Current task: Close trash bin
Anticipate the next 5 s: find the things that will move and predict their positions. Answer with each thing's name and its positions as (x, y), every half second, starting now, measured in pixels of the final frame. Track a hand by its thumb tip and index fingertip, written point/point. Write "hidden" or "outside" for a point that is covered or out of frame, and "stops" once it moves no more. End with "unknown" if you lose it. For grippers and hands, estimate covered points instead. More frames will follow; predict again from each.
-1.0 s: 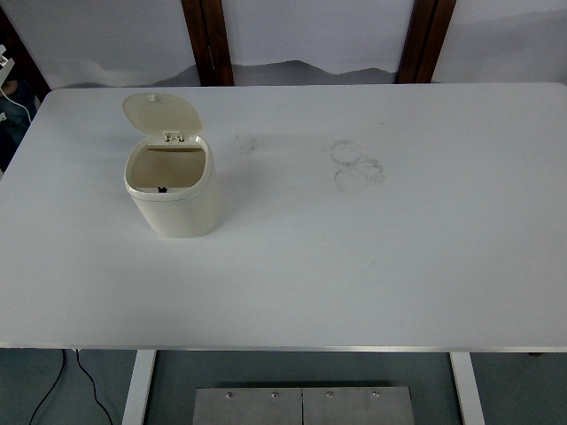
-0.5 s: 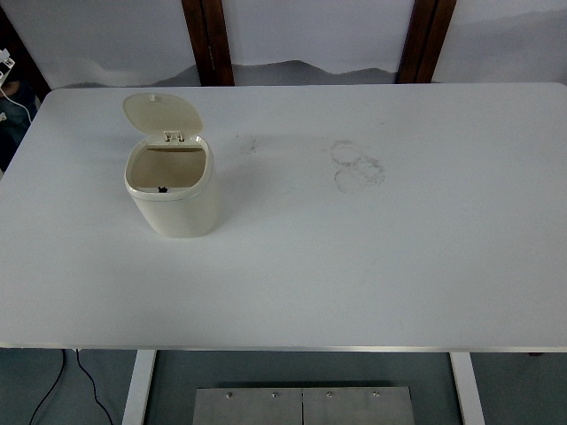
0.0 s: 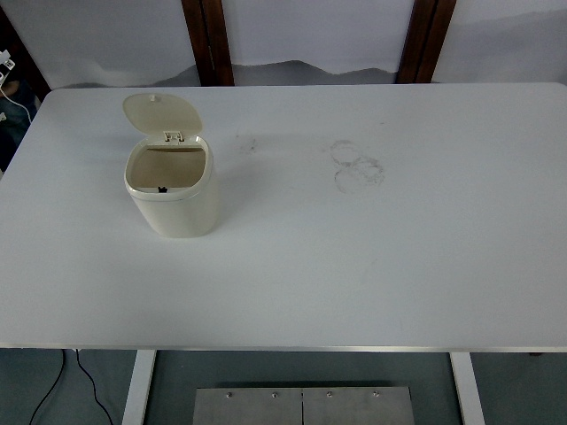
cream trash bin lid: (163, 115) (163, 115) (163, 115) (163, 115) (163, 115) (163, 115) (163, 117) (164, 127) (165, 146) (166, 157) (167, 160)
black and white robot hand: outside outside outside (47, 36)/(60, 67) (93, 51)/(89, 66) (129, 87)/(115, 71) (148, 111)/(136, 90) (158, 139)/(152, 109) (164, 164)/(154, 140) (169, 179)/(158, 158) (173, 184)/(163, 164)

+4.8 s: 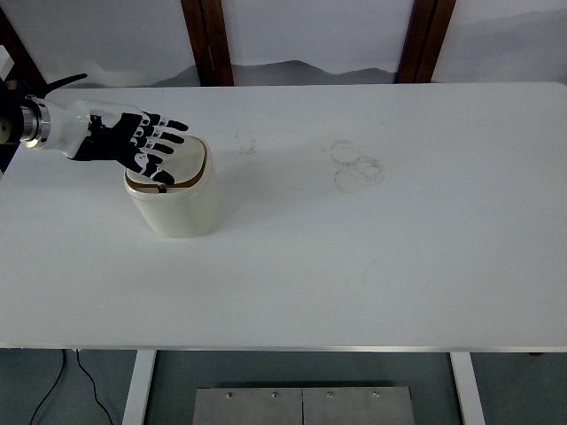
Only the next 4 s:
black and white robot hand: (173, 182)/(162, 161) (173, 188)/(163, 168) (172, 193)/(162, 172) (169, 184)/(159, 163) (164, 115)/(152, 95) (157, 40)/(144, 21) outside outside outside

